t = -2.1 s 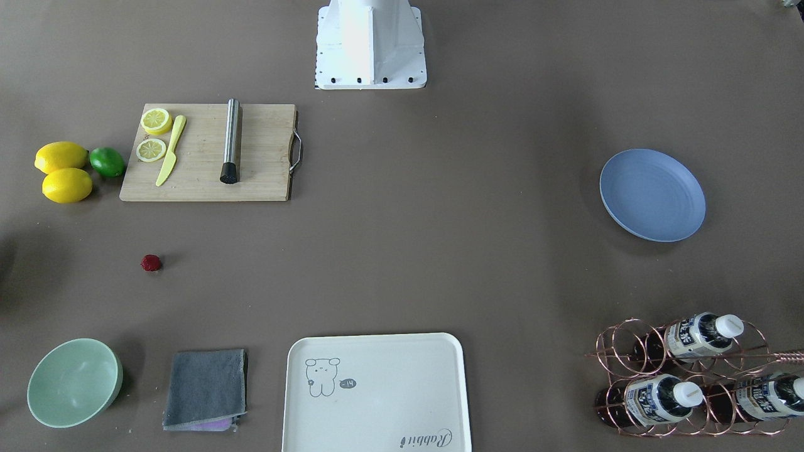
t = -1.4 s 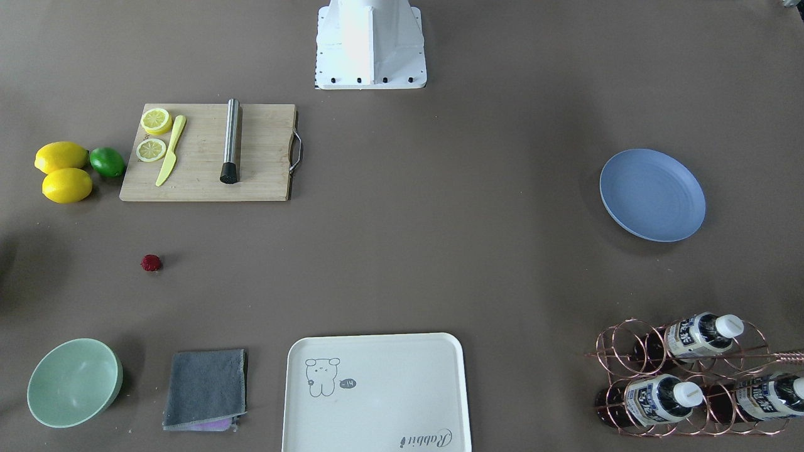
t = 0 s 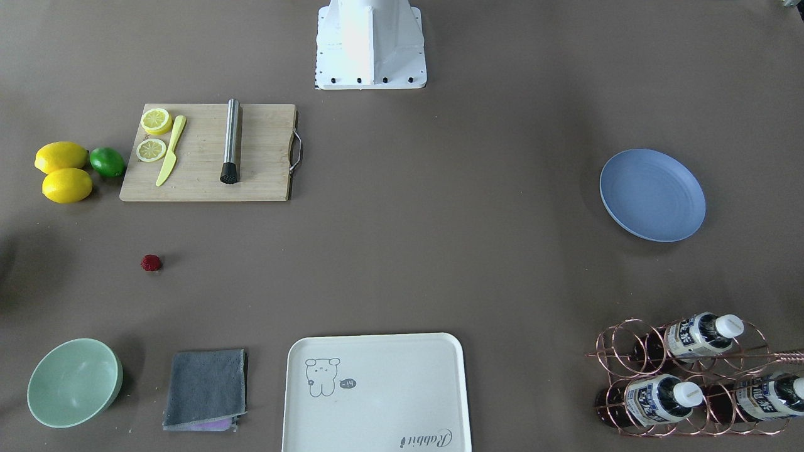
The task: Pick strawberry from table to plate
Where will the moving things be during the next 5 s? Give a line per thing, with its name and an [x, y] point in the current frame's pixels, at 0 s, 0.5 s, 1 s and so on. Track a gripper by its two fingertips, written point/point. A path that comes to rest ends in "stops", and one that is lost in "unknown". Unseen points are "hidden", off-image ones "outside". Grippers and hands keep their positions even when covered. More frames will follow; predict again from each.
blue plate: [652, 195] [652, 195] [652, 195] [652, 195] [652, 195] [652, 195] [645, 195] [601, 195] [544, 195] [451, 190] [428, 190]
robot's left gripper: outside outside/[786, 174] [776, 193]/[736, 188] [737, 199]/[701, 194] [724, 202]/[692, 199] [709, 202]/[683, 199] [690, 201]/[682, 200] [679, 199]/[676, 199] [590, 195]/[588, 195] [484, 190]/[482, 190] [435, 187]/[433, 187]
robot's right gripper: outside outside outside outside outside outside outside outside outside [49, 191]/outside [97, 203]/[45, 216]

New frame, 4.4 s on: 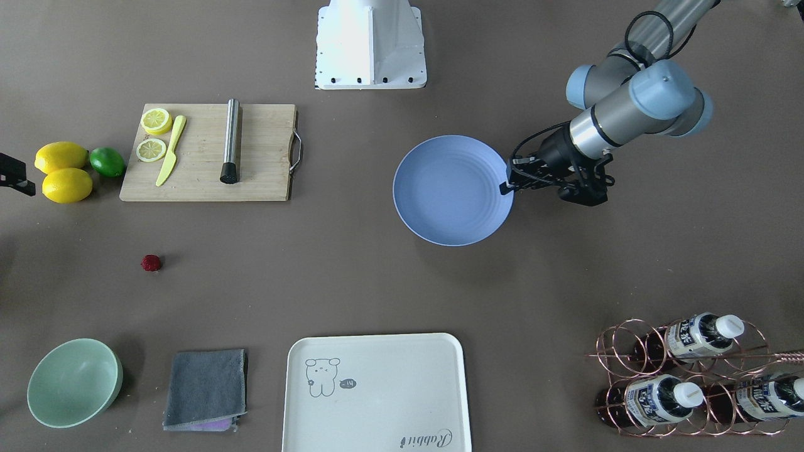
blue plate: [454, 190] [430, 190] [407, 190] [383, 191] stops
red strawberry: [151, 262] [151, 262] [151, 262] [151, 262] [151, 262] [153, 263] [156, 263] [201, 260] [237, 257] hidden hidden
robot's left gripper: [492, 191]/[490, 190] [439, 187]/[436, 187] [429, 190]/[427, 189] [430, 191]/[428, 191] [443, 192]/[417, 188] [448, 193]/[417, 187] [451, 196]/[420, 191] [475, 201]/[445, 196] [583, 219]/[553, 214] [661, 228]/[627, 221] [672, 228]/[638, 221]
robot's right gripper: [41, 190]/outside [92, 202]/[40, 215] [134, 218]/[84, 230] [162, 251]/[115, 262] [168, 255]/[124, 266] [165, 259]/[132, 267] [160, 264]/[144, 268] [214, 264]/[197, 268] [323, 225]/[308, 226] [381, 187]/[366, 188] [384, 191]/[370, 192]

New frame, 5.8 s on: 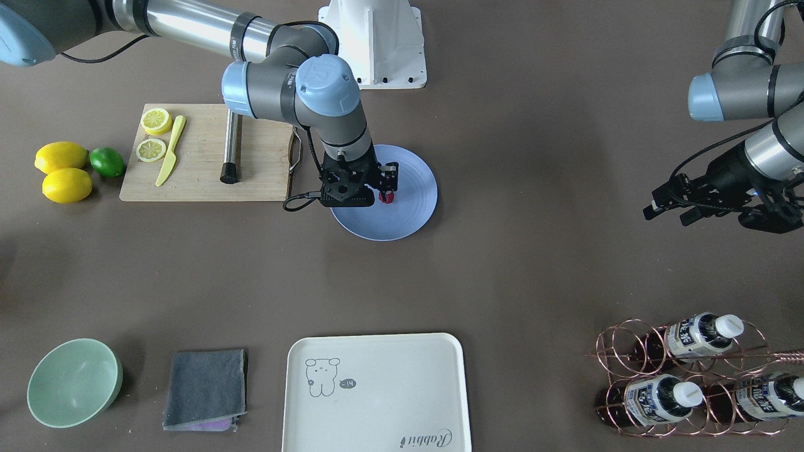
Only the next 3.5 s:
robot's left gripper: [683, 222]/[648, 216] [743, 222]/[705, 214] outside/[790, 198] outside outside outside outside outside
robot's right gripper: [371, 204]/[334, 204] [233, 231]/[184, 234] [49, 239]/outside outside outside stops

